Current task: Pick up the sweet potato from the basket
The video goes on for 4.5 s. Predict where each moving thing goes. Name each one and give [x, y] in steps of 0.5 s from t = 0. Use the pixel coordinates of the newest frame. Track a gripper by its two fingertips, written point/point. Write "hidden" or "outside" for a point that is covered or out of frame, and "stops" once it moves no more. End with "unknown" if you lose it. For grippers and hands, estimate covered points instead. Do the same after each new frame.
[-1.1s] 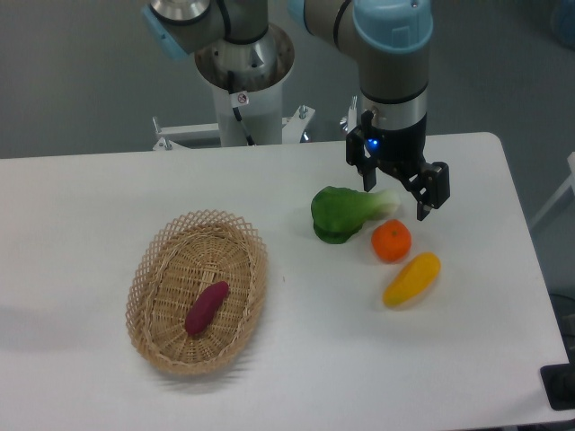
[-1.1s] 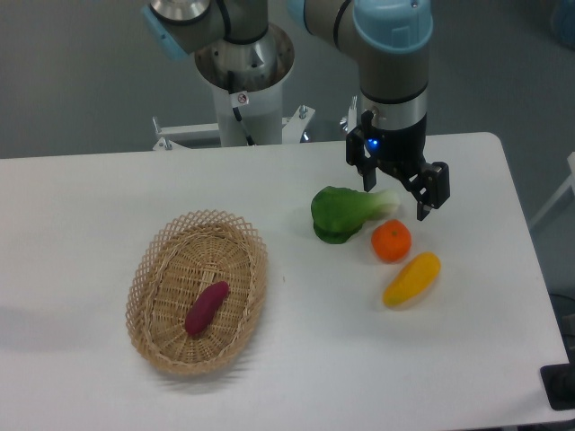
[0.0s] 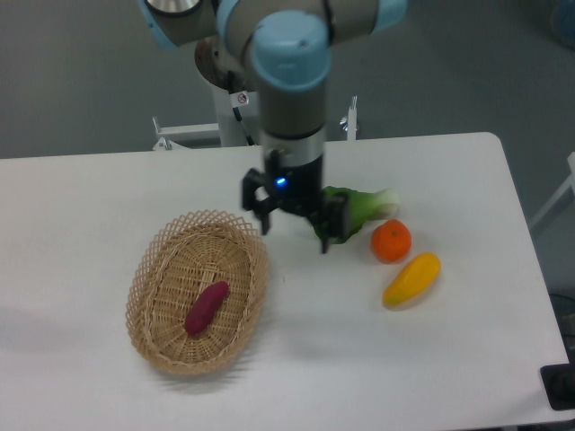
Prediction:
purple sweet potato: [207, 308] [207, 308] [207, 308] [207, 308] [207, 308] [206, 309] [218, 305] [276, 285] [333, 266] [378, 251]
gripper: [326, 247]/[270, 231] [242, 286]/[192, 270] [221, 309]/[177, 290] [225, 315]/[181, 297] [221, 317]/[188, 304] [215, 316]/[195, 307] [212, 313]/[199, 308] [258, 308]/[243, 302] [342, 280]/[326, 273] [398, 250]/[382, 243]

